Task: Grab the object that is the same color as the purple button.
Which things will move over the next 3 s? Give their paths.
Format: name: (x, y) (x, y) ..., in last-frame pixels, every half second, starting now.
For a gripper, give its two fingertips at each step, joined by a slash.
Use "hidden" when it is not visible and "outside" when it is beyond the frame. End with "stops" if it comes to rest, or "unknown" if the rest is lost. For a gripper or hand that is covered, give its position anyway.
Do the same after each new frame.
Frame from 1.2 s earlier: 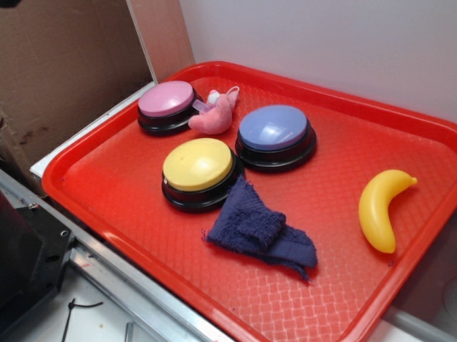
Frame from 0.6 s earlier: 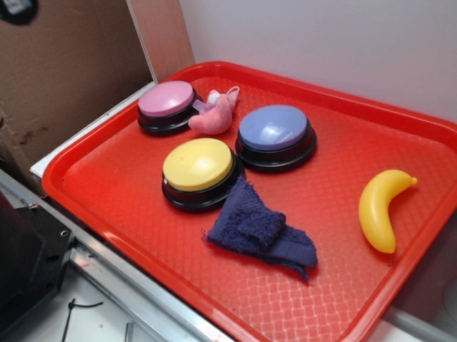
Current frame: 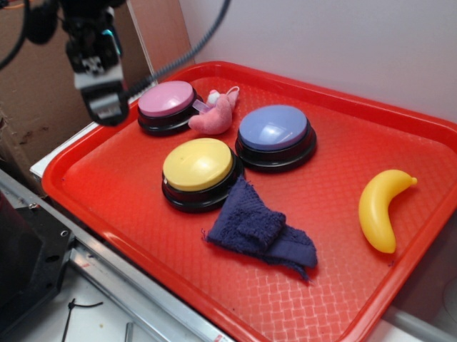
dark purple cloth: (258, 231) (258, 231) (258, 231) (258, 231) (260, 232) (261, 235) (257, 222)
robot's right gripper: (126, 69)/(130, 113) (205, 123)/(180, 175) (248, 184)/(215, 230) (273, 208)/(240, 252) (281, 219)/(250, 259) (277, 226)/(254, 256) (257, 213)/(246, 238)

